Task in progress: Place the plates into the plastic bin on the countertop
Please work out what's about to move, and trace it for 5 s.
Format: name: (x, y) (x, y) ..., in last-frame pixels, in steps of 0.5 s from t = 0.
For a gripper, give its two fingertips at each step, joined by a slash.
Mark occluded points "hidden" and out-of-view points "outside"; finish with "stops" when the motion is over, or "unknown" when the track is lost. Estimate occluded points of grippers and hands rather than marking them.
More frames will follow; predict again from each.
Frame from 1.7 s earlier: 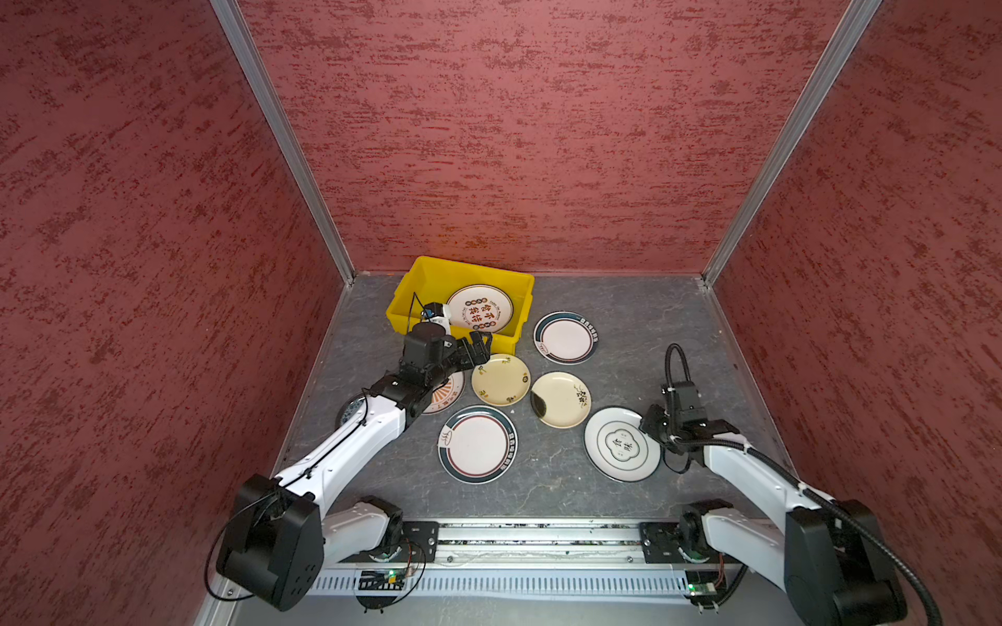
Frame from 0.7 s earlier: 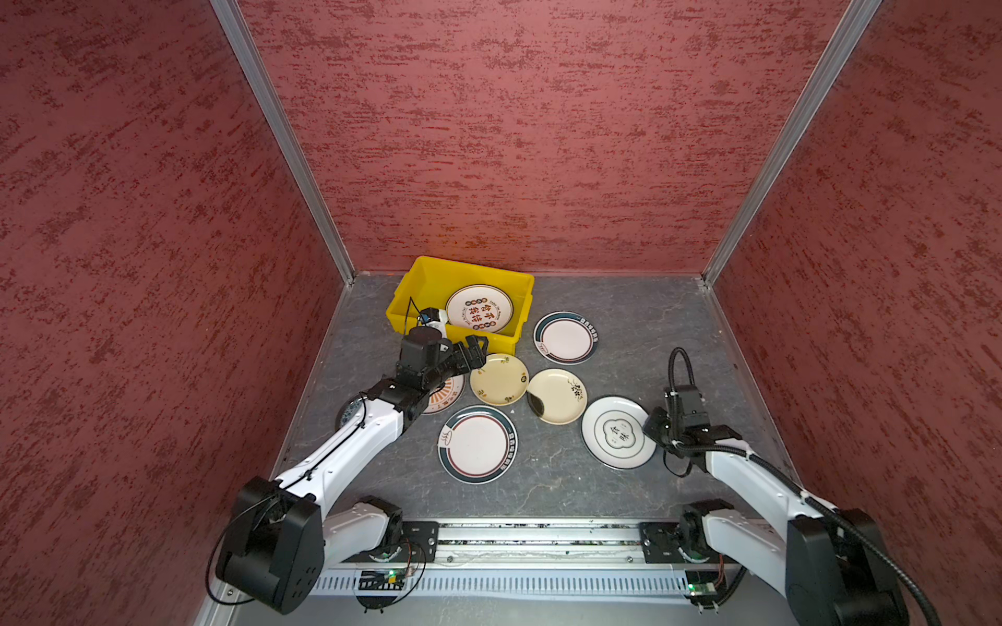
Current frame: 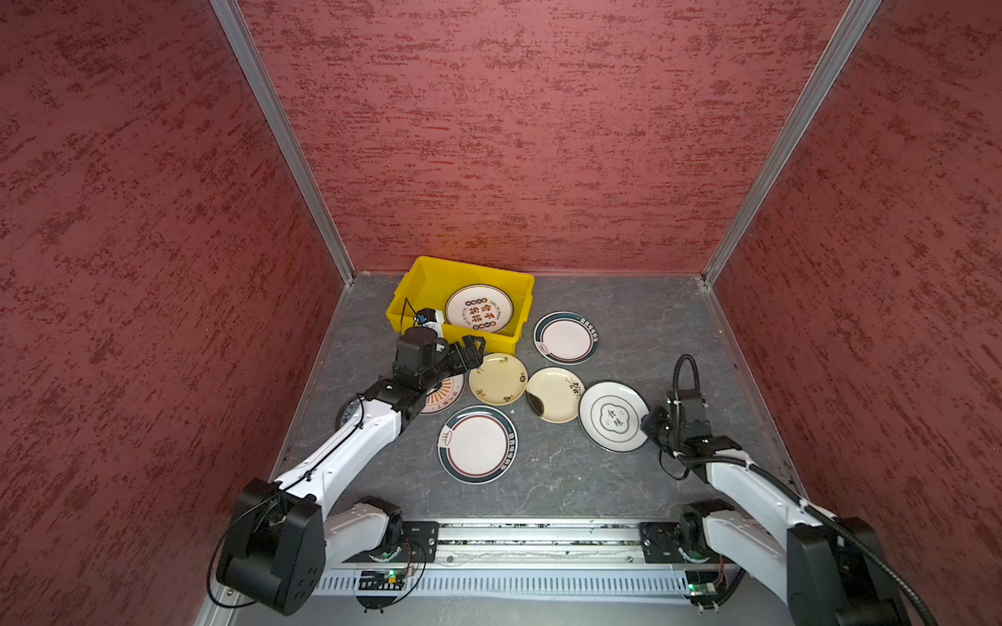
white plate with thin black rim: (615, 415) (610, 409) (605, 403) (604, 401) (603, 399) (603, 395) (602, 389) (588, 383) (557, 391) stops
robot's left gripper: (452, 350)/(483, 341) (454, 351)/(484, 341) (454, 352)/(485, 342) (459, 350)/(490, 340) (464, 348)/(495, 339) (466, 346)/(496, 338) (474, 349)/(505, 341) (500, 349)/(531, 344) (526, 353)/(556, 349) (524, 351)/(553, 347) (500, 376)/(526, 369)
robot's right gripper: (642, 419)/(650, 427) (638, 422)/(641, 426) (635, 420)/(636, 421) (639, 415)/(639, 415) (639, 413)/(639, 413) (639, 404)/(639, 404) (638, 399)/(639, 399) (635, 391)/(635, 392) (633, 385)/(633, 385) (615, 391)/(620, 402) (605, 391)/(611, 402)

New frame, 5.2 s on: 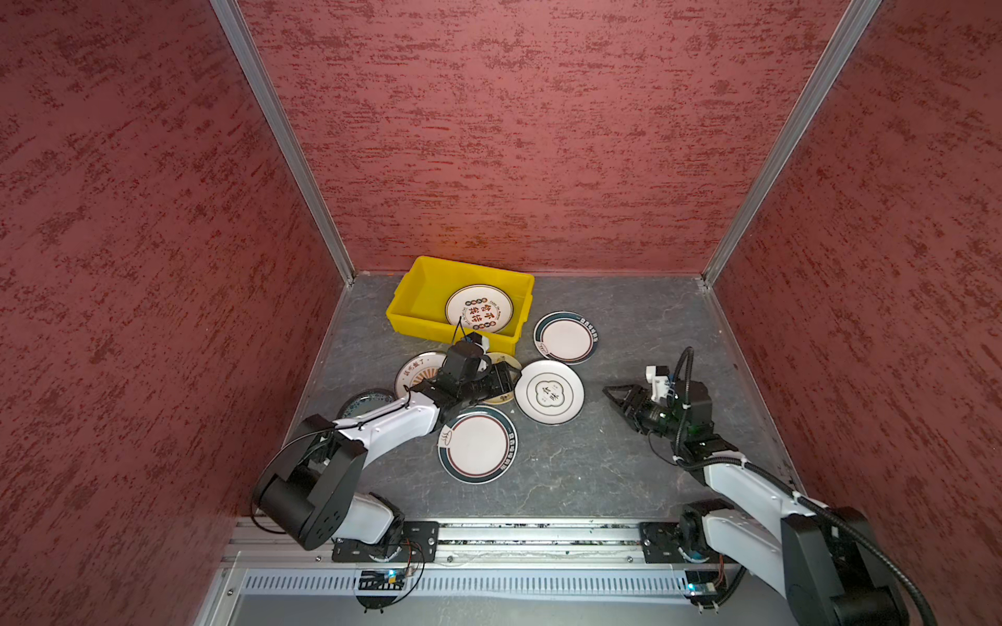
white plate with thin black rim: (549, 391) (549, 391) (551, 391) (554, 388) (553, 385) (540, 361) (502, 312) (483, 291) (478, 300) stops
robot's left gripper: (501, 381)/(520, 374) (507, 387)/(522, 380) (518, 387)/(524, 384) (523, 382)/(523, 382) (522, 381)/(522, 381) (509, 360)/(510, 359) (470, 307)/(471, 306) (453, 287)/(453, 287) (452, 299)/(453, 299) (449, 302)/(464, 295) (457, 300)/(486, 290)

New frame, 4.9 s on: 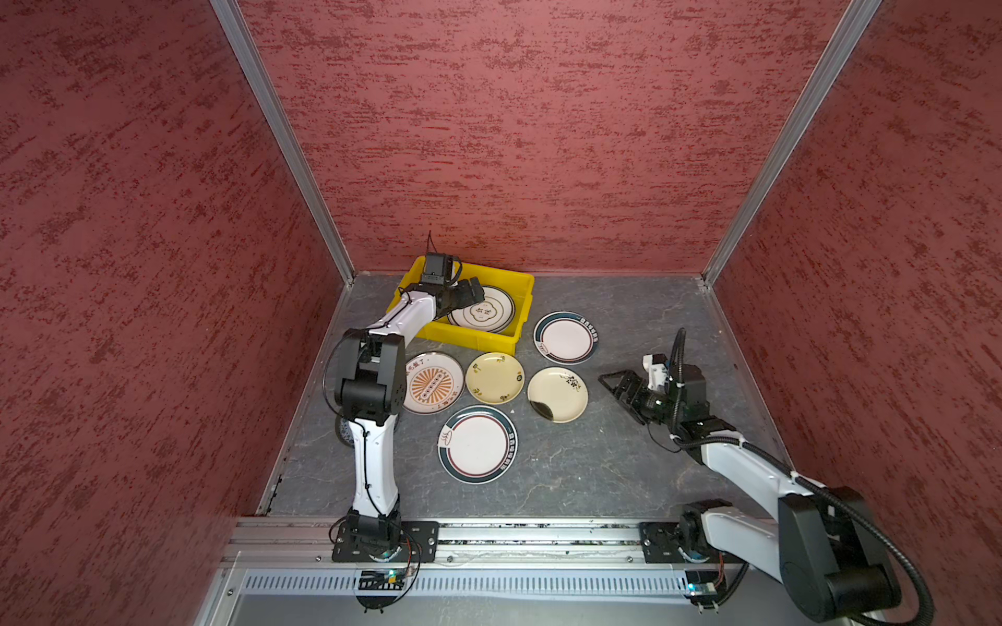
cream plate with dark patch: (557, 394) (557, 394) (557, 394) (557, 394) (557, 394) (557, 394) (557, 394) (557, 394) (563, 393) (566, 383) (560, 365)
robot's left gripper: (454, 302)/(483, 292) (456, 298)/(487, 287) (461, 330)/(488, 322) (471, 366)/(497, 362) (470, 363)/(496, 360) (469, 364)/(495, 360) (468, 366)/(494, 362) (467, 367)/(494, 363) (464, 369)/(491, 364) (464, 370)/(491, 365) (484, 376)/(510, 374)
robot's right gripper: (599, 378)/(615, 397) (600, 383)/(617, 401) (593, 394)/(608, 411) (587, 388)/(600, 402) (581, 387)/(592, 400) (576, 388)/(587, 400) (572, 386)/(581, 395) (575, 391)/(580, 396) (582, 397)/(583, 398) (591, 392)/(591, 393) (584, 367)/(585, 368)

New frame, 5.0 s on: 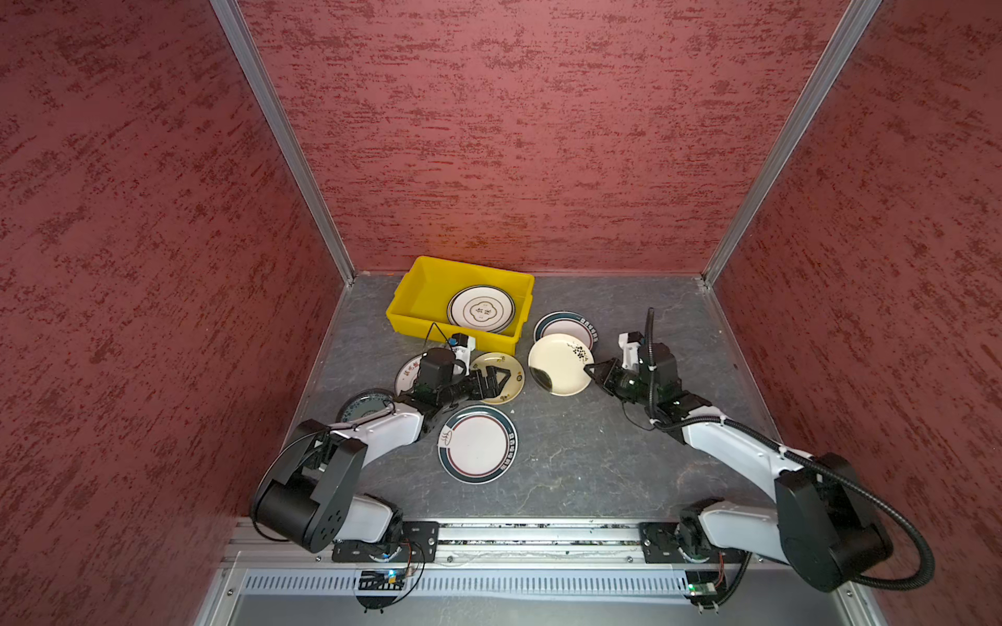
cream plate with dark patch: (561, 365) (548, 369) (536, 373) (528, 377) (520, 371) (498, 325) (483, 306) (477, 301) (482, 304) stops
robot's left gripper: (482, 376)/(509, 374) (495, 369)/(517, 369) (504, 372)/(513, 370) (504, 372)/(505, 372) (499, 368)/(500, 368) (471, 336)/(472, 335) (454, 298)/(455, 297) (456, 295)/(457, 294) (461, 298)/(469, 296) (455, 299)/(488, 297) (450, 300)/(486, 298)
robot's right gripper: (584, 368)/(585, 369) (573, 374)/(573, 375) (559, 372)/(560, 373) (550, 375)/(552, 377) (545, 365)/(567, 376) (560, 349)/(588, 356) (570, 340)/(602, 343) (575, 350)/(607, 354) (584, 361)/(616, 367) (589, 367)/(621, 376) (599, 377)/(631, 387)

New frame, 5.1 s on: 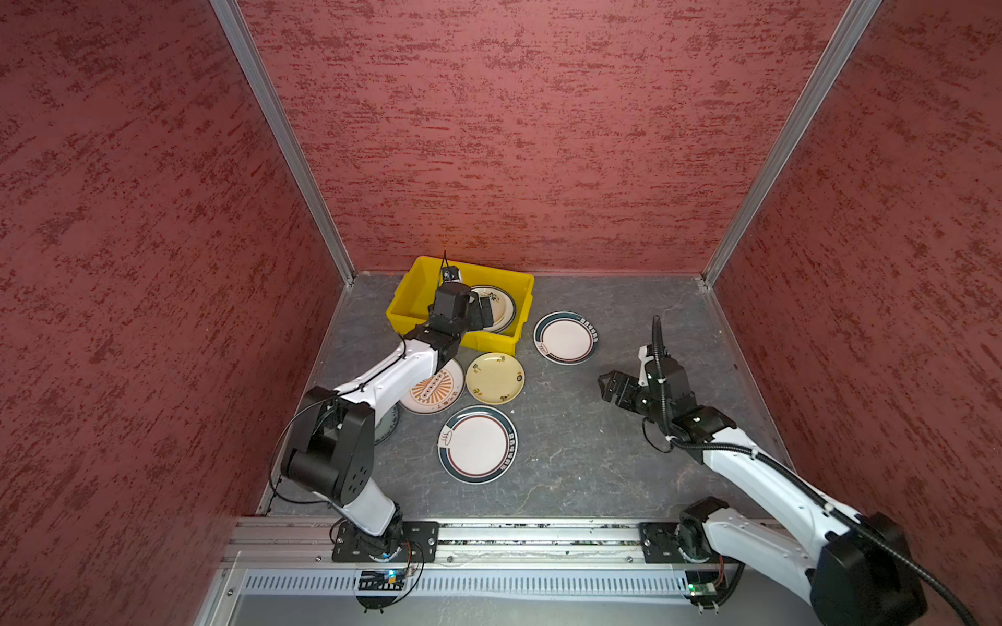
white plate with dark green band: (565, 338) (565, 338) (565, 338) (565, 338) (565, 337) (563, 336) (576, 342) (595, 346) (596, 355) (589, 358) (583, 359)
robot's left gripper: (450, 306)/(487, 302) (450, 323)/(484, 315) (448, 346)/(478, 333) (451, 346)/(480, 332) (450, 349)/(479, 335) (450, 348)/(478, 334) (453, 351)/(481, 337) (461, 345)/(489, 331) (468, 347)/(496, 335) (489, 351)/(518, 343) (508, 352)/(536, 345)
robot's right gripper: (600, 379)/(632, 390) (594, 373)/(623, 387) (585, 353)/(606, 366) (591, 341)/(603, 350) (589, 340)/(596, 345) (592, 338)/(593, 338) (606, 345)/(606, 345) (625, 348)/(625, 349) (628, 358)/(629, 359) (622, 361)/(622, 361) (616, 360)/(617, 360)

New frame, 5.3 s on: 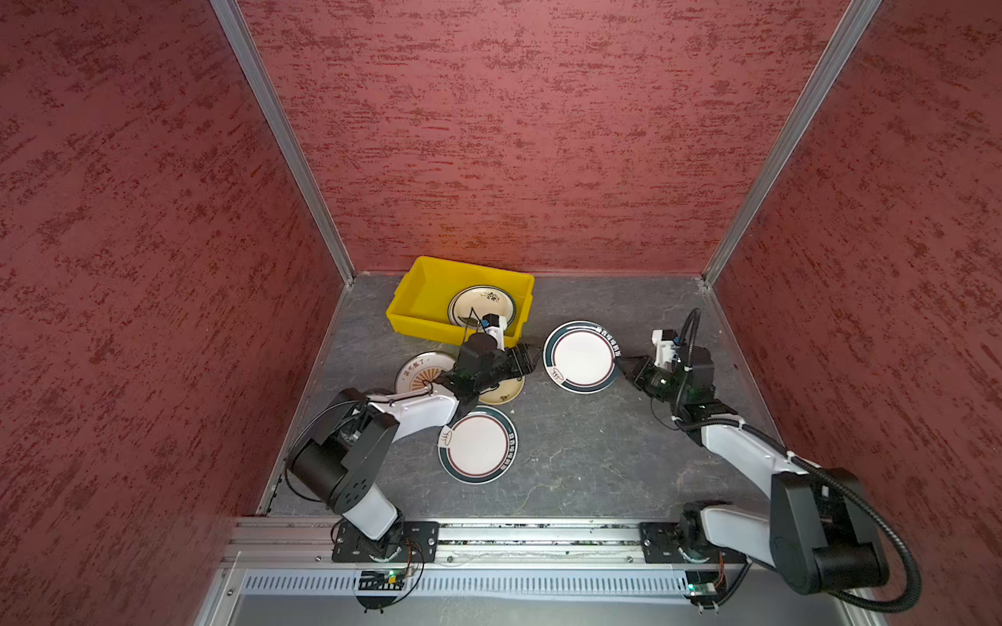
white plate with dark green band: (581, 357) (579, 360) (577, 363) (571, 359) (544, 333) (498, 308) (487, 301) stops
robot's left gripper: (522, 353)/(542, 349) (549, 348)/(551, 347) (550, 350)/(551, 350) (544, 351)/(545, 351) (521, 327)/(522, 327) (465, 301)/(466, 301) (461, 293)/(462, 293) (449, 304)/(474, 289) (452, 296)/(482, 284) (426, 322)/(462, 310) (403, 399)/(437, 379)
robot's right gripper: (615, 359)/(616, 359) (611, 359)/(611, 359) (606, 353)/(613, 363) (603, 352)/(616, 367) (604, 351)/(617, 367) (603, 353)/(617, 368) (603, 353)/(617, 367) (603, 353)/(617, 368) (604, 351)/(619, 365) (607, 344)/(620, 357) (585, 340)/(598, 352)

